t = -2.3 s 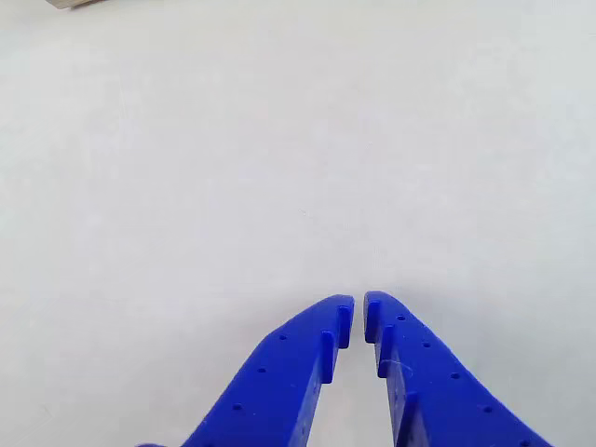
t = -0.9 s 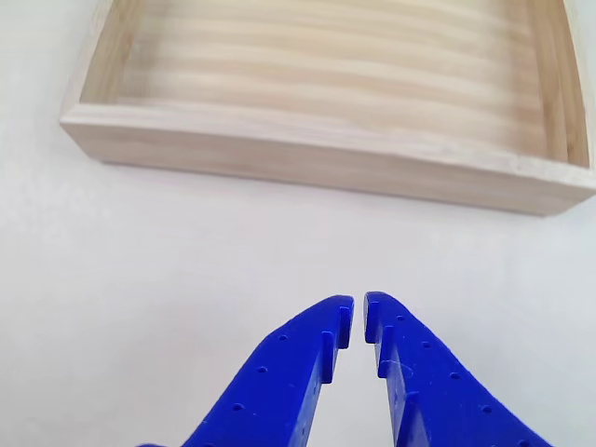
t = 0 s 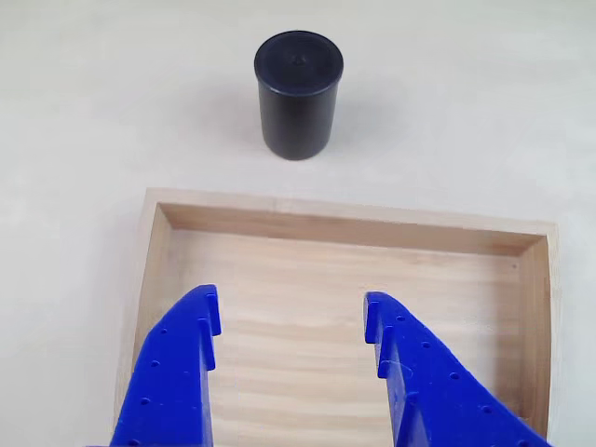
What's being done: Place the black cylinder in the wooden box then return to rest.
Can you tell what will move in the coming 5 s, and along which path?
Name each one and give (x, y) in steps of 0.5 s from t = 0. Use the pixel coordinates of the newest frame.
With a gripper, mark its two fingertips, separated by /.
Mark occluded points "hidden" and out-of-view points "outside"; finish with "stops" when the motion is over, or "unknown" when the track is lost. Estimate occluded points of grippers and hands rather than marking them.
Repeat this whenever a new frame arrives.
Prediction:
black cylinder: (298, 94) (264, 167) (243, 215) (244, 243) (247, 266) (284, 293) (267, 310) (251, 320) (272, 312) (289, 305) (289, 304)
blue gripper: (210, 289)/(371, 296) (181, 290)/(371, 296) (167, 290)/(371, 296) (162, 291)/(371, 296) (161, 291)/(371, 296) (162, 291)/(371, 296) (162, 291)/(371, 296) (162, 291)/(371, 296) (181, 290)/(371, 296) (196, 290)/(371, 296) (199, 290)/(371, 296)

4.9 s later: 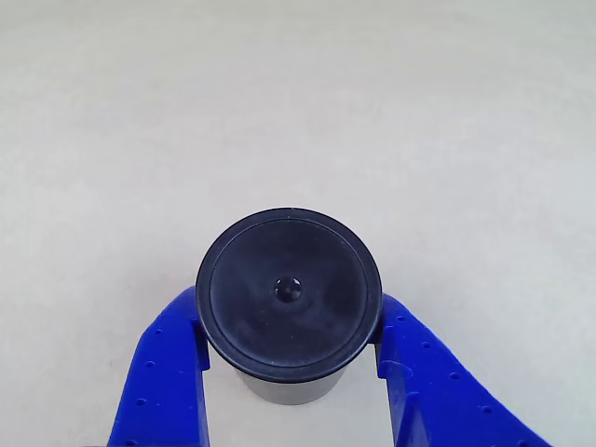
black cylinder: (289, 304) (289, 304) (289, 304) (289, 304) (289, 304) (289, 304) (289, 304) (289, 304) (289, 304) (268, 313) (262, 328)
blue gripper: (199, 290)/(371, 296) (199, 290)/(371, 296) (199, 290)/(371, 296) (199, 290)/(371, 296) (199, 290)/(371, 296) (199, 290)/(371, 296) (199, 290)/(371, 296) (199, 290)/(371, 296) (199, 290)/(371, 296) (155, 290)/(371, 296) (128, 293)/(371, 296)

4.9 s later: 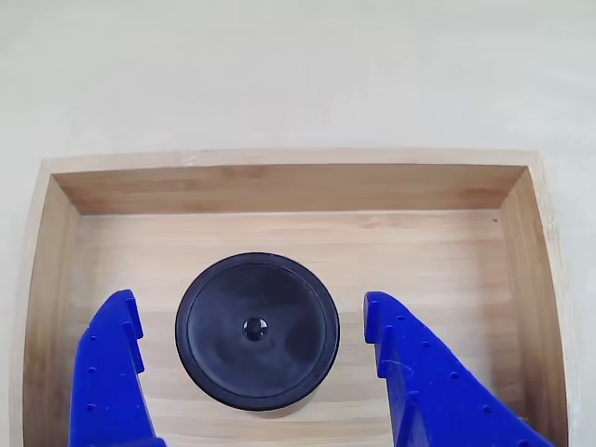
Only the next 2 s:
black cylinder: (258, 333) (277, 305) (299, 196) (300, 80) hidden
blue gripper: (126, 293)/(371, 296) (137, 292)/(371, 296) (277, 296)/(371, 296) (342, 298)/(371, 296) (347, 299)/(371, 296)

